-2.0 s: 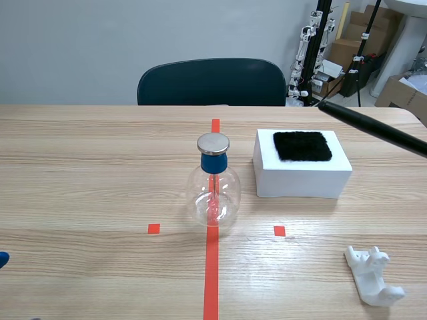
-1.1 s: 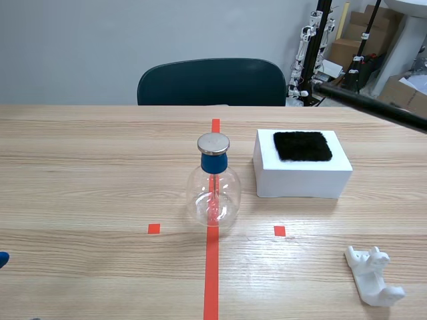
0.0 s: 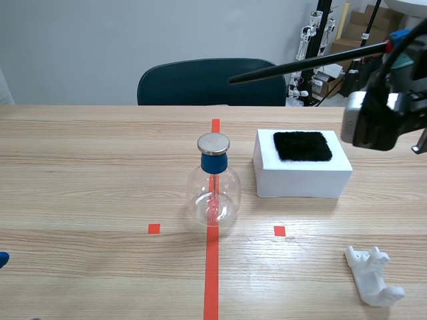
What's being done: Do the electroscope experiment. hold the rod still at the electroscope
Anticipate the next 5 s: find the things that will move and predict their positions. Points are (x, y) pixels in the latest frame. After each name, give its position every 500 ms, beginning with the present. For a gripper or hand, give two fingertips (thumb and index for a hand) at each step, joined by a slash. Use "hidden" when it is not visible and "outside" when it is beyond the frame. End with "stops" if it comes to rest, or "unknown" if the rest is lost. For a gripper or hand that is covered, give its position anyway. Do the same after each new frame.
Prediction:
black rod: (337, 57) (322, 89) stops
human hand: outside (12, 68)/(18, 69) (26, 96)/(29, 94) (105, 92)/(112, 93) (178, 133)/(212, 119) (199, 146)/(218, 132) (98, 81)/(114, 77) outside outside outside outside
robot's right gripper: (391, 51)/(394, 41) (353, 81)/(352, 73) (340, 88)/(340, 81) stops

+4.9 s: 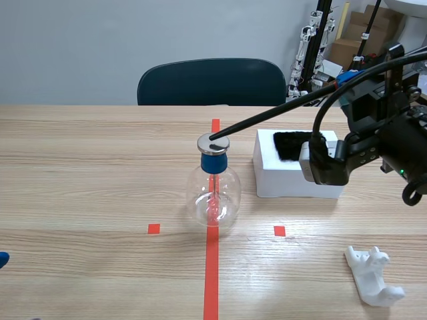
black rod: (320, 91) (320, 91) (344, 66) (362, 128) (376, 248) (374, 243) (374, 241) (374, 241) (375, 239) (377, 238) (378, 237)
robot's right gripper: (341, 89)/(341, 82) (341, 90)/(341, 82) (412, 47)/(416, 36) outside outside outside outside outside outside stops

